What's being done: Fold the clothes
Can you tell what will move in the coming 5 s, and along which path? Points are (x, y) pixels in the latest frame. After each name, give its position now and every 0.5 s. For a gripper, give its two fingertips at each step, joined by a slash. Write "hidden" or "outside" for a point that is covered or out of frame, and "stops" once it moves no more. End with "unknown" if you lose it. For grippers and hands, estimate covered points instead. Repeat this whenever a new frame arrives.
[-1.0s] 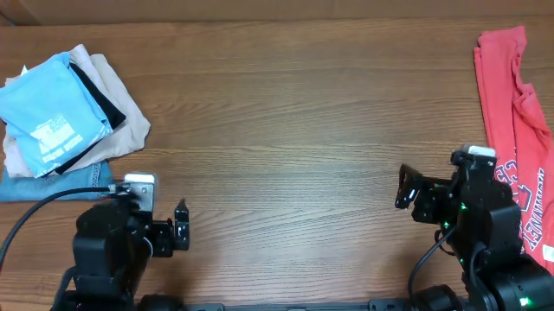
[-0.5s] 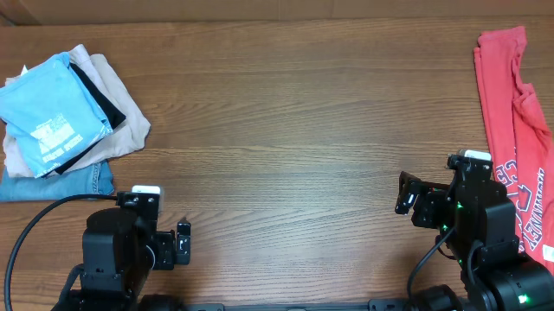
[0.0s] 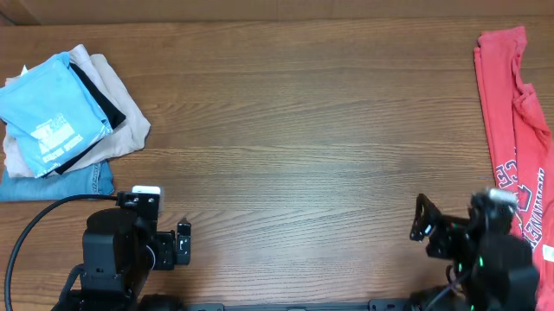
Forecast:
robot's left gripper: (132, 220)/(184, 222) (132, 220)/(184, 223) (132, 220)/(185, 223) (132, 220)/(185, 223) (132, 220)/(185, 223) (131, 224)/(184, 225) (146, 184)/(194, 184) stops
robot's right gripper: (419, 196)/(469, 206) (419, 174)/(462, 182) (409, 170)/(449, 177) stops

